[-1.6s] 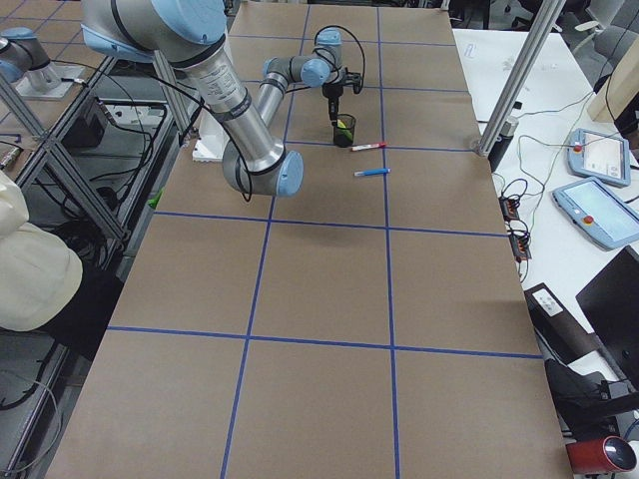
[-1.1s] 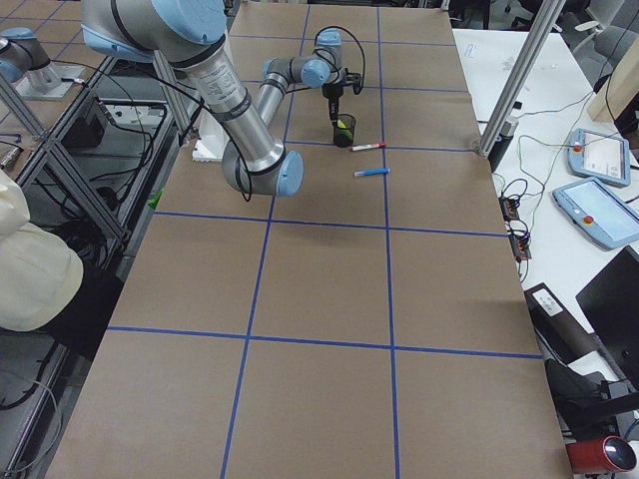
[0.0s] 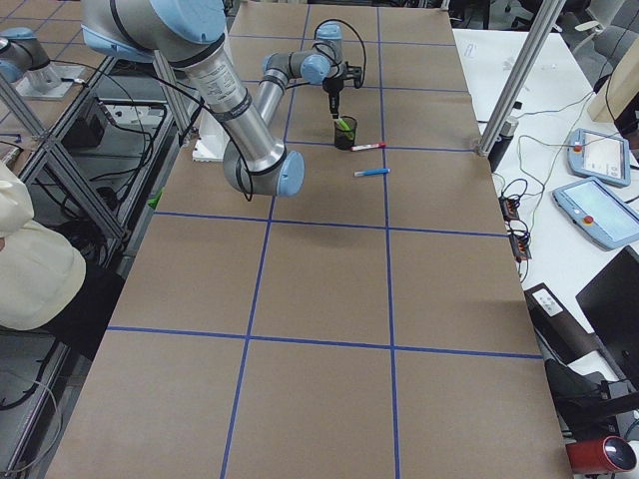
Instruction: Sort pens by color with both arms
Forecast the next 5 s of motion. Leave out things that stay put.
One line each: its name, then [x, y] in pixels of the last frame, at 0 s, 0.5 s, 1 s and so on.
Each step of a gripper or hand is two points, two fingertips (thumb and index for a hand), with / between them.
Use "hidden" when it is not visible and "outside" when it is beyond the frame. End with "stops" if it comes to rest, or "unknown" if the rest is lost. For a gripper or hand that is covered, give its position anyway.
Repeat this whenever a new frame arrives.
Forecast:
green highlighter pen: [343, 126] [347, 116] [355, 107] [364, 98] [382, 106] [386, 114] [390, 122] [393, 130] [392, 134] [389, 137] [387, 140]
robot's right gripper: [336, 117]/[336, 120] [338, 107]/[338, 110] [339, 94]/[339, 97] [353, 89]/[353, 92] [370, 98]/[371, 101] [382, 108]/[382, 111] [385, 118]/[386, 121] [383, 125]/[384, 127] [380, 127]/[381, 129] stops

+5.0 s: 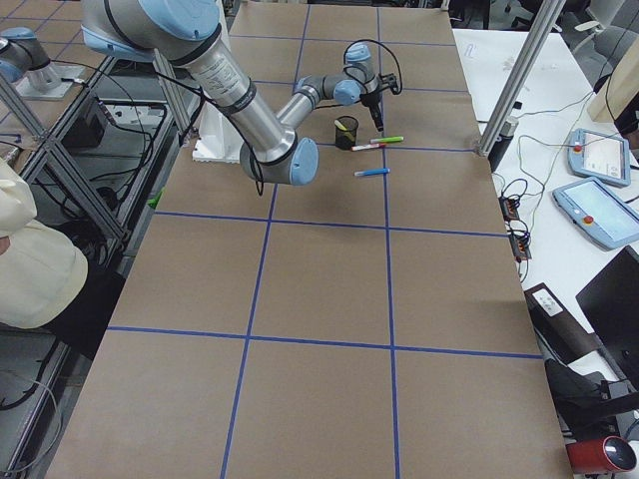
human hand: outside outside outside outside outside outside outside outside [4, 203]/[11, 214] [6, 203]/[15, 214] [18, 205]/[28, 215]
robot's left gripper: outside outside outside [383, 11]/[384, 23] [369, 37]/[373, 49] [358, 61]/[364, 74] [350, 83]/[356, 97] [340, 103]/[345, 119] [335, 116]/[339, 129] [335, 122]/[338, 129] [335, 123]/[337, 129]
robot's right gripper: [378, 122]/[381, 131] [377, 122]/[381, 139] [376, 135]/[380, 152] [377, 155]/[383, 174] [380, 178]/[388, 198] [378, 197]/[388, 218] [378, 221]/[390, 244] [379, 232]/[393, 256] stops

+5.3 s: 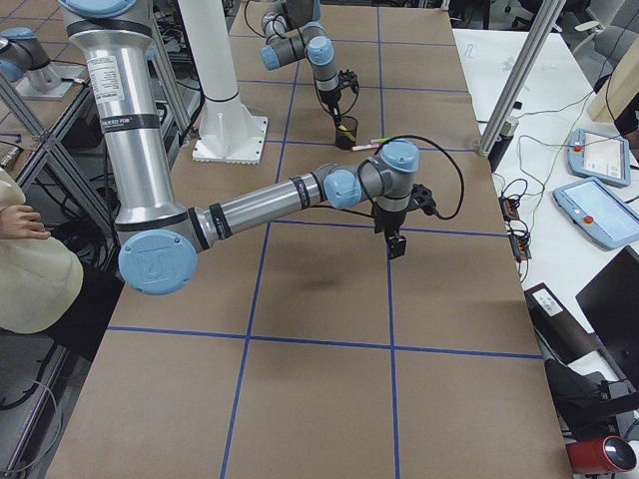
yellow highlighter pen: [345, 131] [345, 129] [345, 124] [344, 111] [343, 98] [358, 84] [374, 69] [387, 61] [387, 75] [387, 89] [388, 103]
robot's left gripper: [336, 123]/[337, 128] [336, 124]/[337, 127] [335, 119]/[336, 122] [332, 104]/[332, 106] [334, 85]/[335, 88] [349, 65]/[350, 67] [365, 53]/[366, 56] [382, 47]/[383, 49] [384, 58]/[385, 60] [376, 87]/[377, 90] [374, 106]/[375, 108]

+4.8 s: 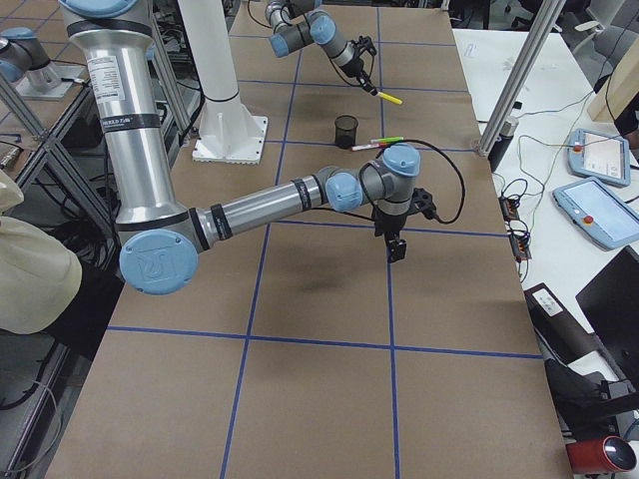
yellow highlighter pen: [387, 97] [388, 109] [388, 120] [386, 125] [384, 130] stops
robot's left gripper: [374, 98]/[375, 100] [375, 111]/[376, 113] [376, 118]/[377, 120] [377, 121]/[378, 124] [375, 117]/[379, 126] [377, 94]/[380, 108] [376, 57]/[376, 71] [387, 22]/[385, 37] outside/[392, 9] outside outside
robot's right gripper: [378, 238]/[391, 262] [379, 238]/[391, 263] [379, 238]/[392, 262] [379, 237]/[392, 262] [379, 237]/[392, 262] [379, 238]/[392, 262] [383, 246]/[394, 271] [389, 265]/[400, 292] [390, 295]/[400, 325] [385, 319]/[395, 352] [377, 338]/[386, 373]

